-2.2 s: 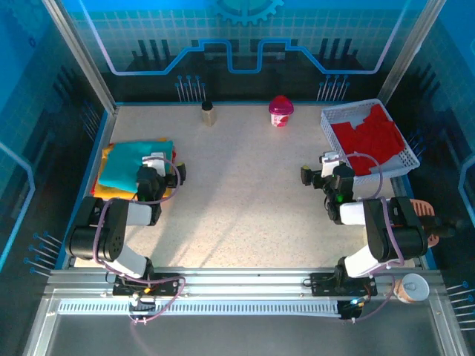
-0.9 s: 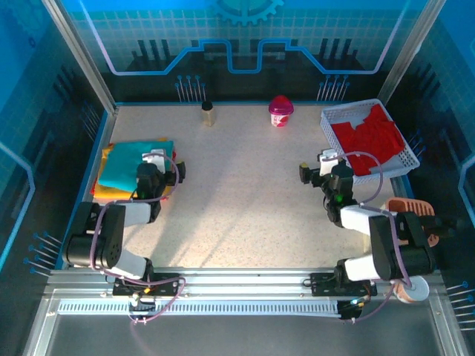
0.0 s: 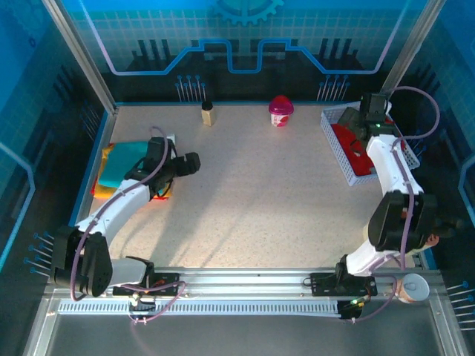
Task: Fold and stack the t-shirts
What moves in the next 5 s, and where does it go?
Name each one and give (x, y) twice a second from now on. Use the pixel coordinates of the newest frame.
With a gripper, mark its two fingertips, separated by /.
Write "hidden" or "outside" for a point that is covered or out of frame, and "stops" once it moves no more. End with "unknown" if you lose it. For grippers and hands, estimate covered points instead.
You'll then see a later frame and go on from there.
red t-shirt: (369, 140) (369, 140) (369, 140) (369, 141) (368, 143) (363, 146) (353, 145) (319, 162) (284, 178) (262, 188) (255, 192)
pale blue plastic basket: (369, 141) (369, 141) (369, 141) (369, 141) (369, 141) (366, 143) (359, 147) stops
robot's left gripper: (173, 164)/(194, 159) (177, 180)/(199, 176) (181, 182)/(202, 178) (182, 182)/(203, 179) (184, 184)/(205, 180) (185, 184)/(206, 180) (184, 183)/(207, 180) (180, 172)/(202, 168) (175, 175)/(198, 171) (175, 183)/(197, 178) (186, 202)/(206, 198)
robot's right gripper: (349, 119)/(373, 133) (350, 129)/(370, 144) (349, 145)/(367, 157) (355, 155)/(355, 155) (366, 129)/(367, 129) (348, 145)/(348, 145) (343, 117)/(344, 117) (310, 106)/(311, 106) (291, 147)/(292, 146) (241, 167)/(253, 160) (252, 174)/(278, 169)

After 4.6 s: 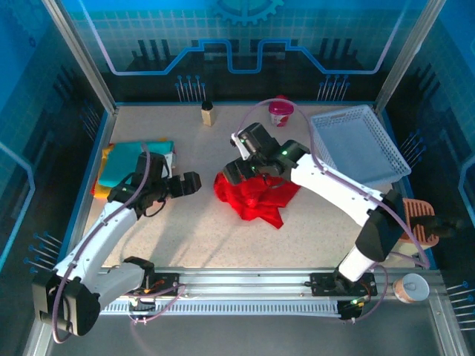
red t-shirt: (258, 192) (254, 192) (254, 192) (254, 192) (261, 191) (267, 184) (270, 190) (275, 190) stops
robot's left gripper: (175, 186)/(197, 182) (194, 201)/(211, 198) (234, 181)/(251, 185) (245, 185)/(258, 190) (231, 165)/(233, 165) (199, 151)/(201, 150) (182, 146)/(186, 146) (201, 163)/(219, 162) (228, 201)/(245, 201) (193, 183)/(211, 178) (176, 195)/(195, 189)
robot's right gripper: (231, 173)/(253, 160) (265, 176)/(290, 175) (284, 192)/(301, 199) (282, 191)/(286, 194) (299, 183)/(299, 183) (316, 173)/(316, 173) (325, 169)/(325, 169) (304, 165)/(331, 171) (295, 167)/(321, 173) (254, 205)/(276, 196) (237, 202)/(253, 189)

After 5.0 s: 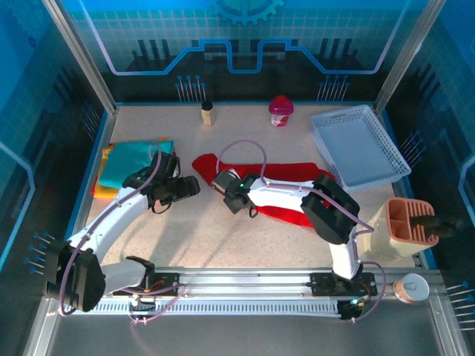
red t-shirt: (275, 190) (275, 189) (283, 187) (287, 185) (287, 185) (286, 184) stops
robot's left gripper: (176, 195)/(195, 189) (178, 201)/(196, 195) (181, 202)/(199, 196) (201, 204)/(218, 199) (230, 186)/(244, 182) (230, 158)/(230, 158) (228, 150)/(238, 149) (245, 181)/(252, 179) (250, 177)/(255, 176) (248, 178)/(254, 177) (251, 176)/(251, 176)
robot's right gripper: (237, 202)/(253, 189) (243, 192)/(244, 191) (267, 162)/(268, 162) (259, 168)/(279, 170) (268, 198)/(281, 195) (274, 191)/(275, 191) stops

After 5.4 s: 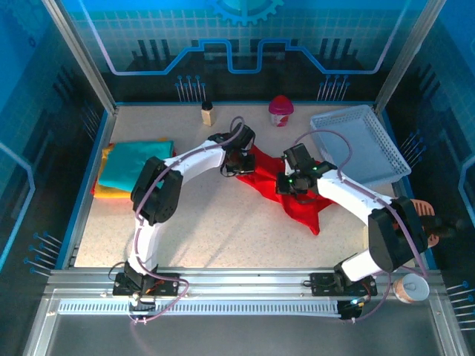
red t-shirt: (284, 182) (279, 181) (268, 185) (255, 190) (243, 196) (243, 193) (243, 190) (243, 189) (243, 189) (244, 189) (246, 192)
robot's left gripper: (249, 173)/(249, 173) (228, 146)/(228, 146) (183, 155)/(183, 155) (152, 203)/(152, 203) (154, 200)/(154, 200) (154, 196)/(154, 196) (152, 195)/(152, 194) (156, 192)/(157, 192) (157, 192)/(158, 192) (158, 192)/(158, 192) (161, 200)/(161, 200)
robot's right gripper: (279, 187)/(280, 187) (282, 186)/(282, 186) (279, 187)/(279, 187) (271, 203)/(294, 200) (299, 229)/(320, 235) (306, 217)/(307, 217) (290, 173)/(303, 175) (305, 179)/(319, 182) (303, 184)/(311, 188) (311, 179)/(311, 179) (321, 187)/(321, 187)

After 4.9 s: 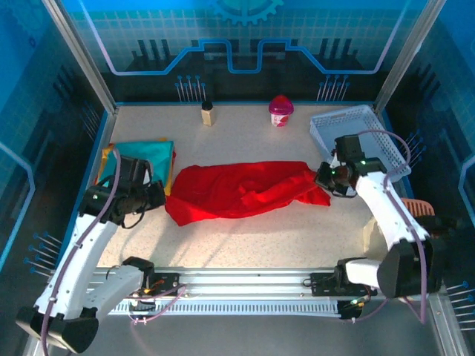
red t-shirt: (244, 190) (252, 202) (260, 215) (261, 218) (262, 221) (263, 222) (262, 223) stops
robot's left gripper: (161, 196)/(161, 196) (159, 221)/(159, 221) (149, 249)/(153, 246) (153, 232)/(167, 225) (182, 188)/(196, 183) (204, 180)/(215, 178) (210, 187)/(218, 185) (210, 186)/(211, 186) (204, 168)/(205, 168) (202, 180)/(209, 179) (223, 181)/(234, 180)
robot's right gripper: (318, 182)/(319, 183) (333, 220)/(333, 221) (346, 237)/(353, 242) (324, 216)/(344, 227) (291, 176)/(315, 180) (281, 167)/(304, 168) (274, 172)/(291, 171) (281, 168)/(282, 168) (287, 167)/(287, 167) (294, 225)/(302, 224) (280, 196)/(305, 196)

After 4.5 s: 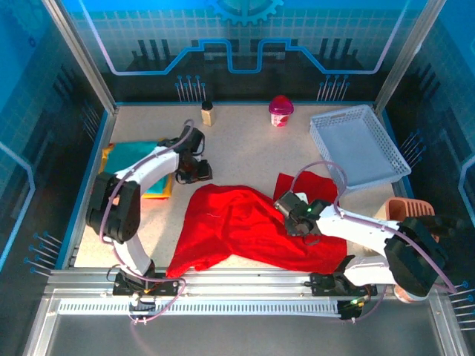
robot's left gripper: (201, 180)/(208, 179) (222, 181)/(234, 180) (231, 200)/(231, 200) (225, 213)/(227, 214) (236, 189)/(252, 190) (239, 197)/(240, 197) (233, 219)/(234, 219) (226, 200)/(240, 202) (228, 180)/(238, 182) (229, 198)/(240, 201) (231, 197)/(231, 197)
robot's right gripper: (294, 225)/(302, 224) (280, 197)/(305, 197) (274, 175)/(286, 174) (279, 177)/(282, 177) (285, 170)/(285, 170) (303, 153)/(303, 153) (313, 141)/(313, 142) (315, 148)/(315, 148) (316, 160)/(317, 160) stops

